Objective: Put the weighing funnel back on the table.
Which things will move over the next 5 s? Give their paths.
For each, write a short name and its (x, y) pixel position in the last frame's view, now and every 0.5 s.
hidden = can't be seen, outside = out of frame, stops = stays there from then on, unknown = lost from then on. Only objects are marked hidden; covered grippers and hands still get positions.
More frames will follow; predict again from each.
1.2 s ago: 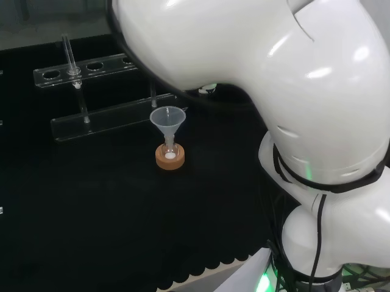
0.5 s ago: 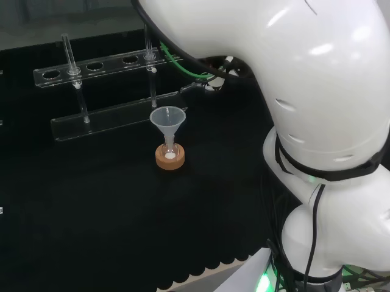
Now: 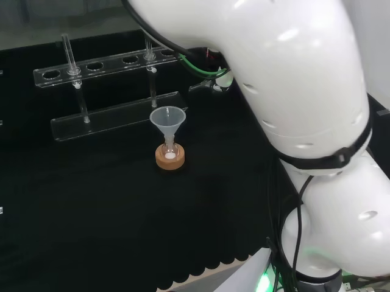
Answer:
glass weighing funnel: (208, 85) (218, 88) (219, 98) (221, 105) (223, 108) (223, 109) (221, 110) (219, 112) hidden hidden hidden
robot's hand: (220, 81) (230, 86) (229, 97) (229, 105) (231, 108) (232, 109) (228, 110) (227, 110) (221, 111) (217, 102) (222, 91)

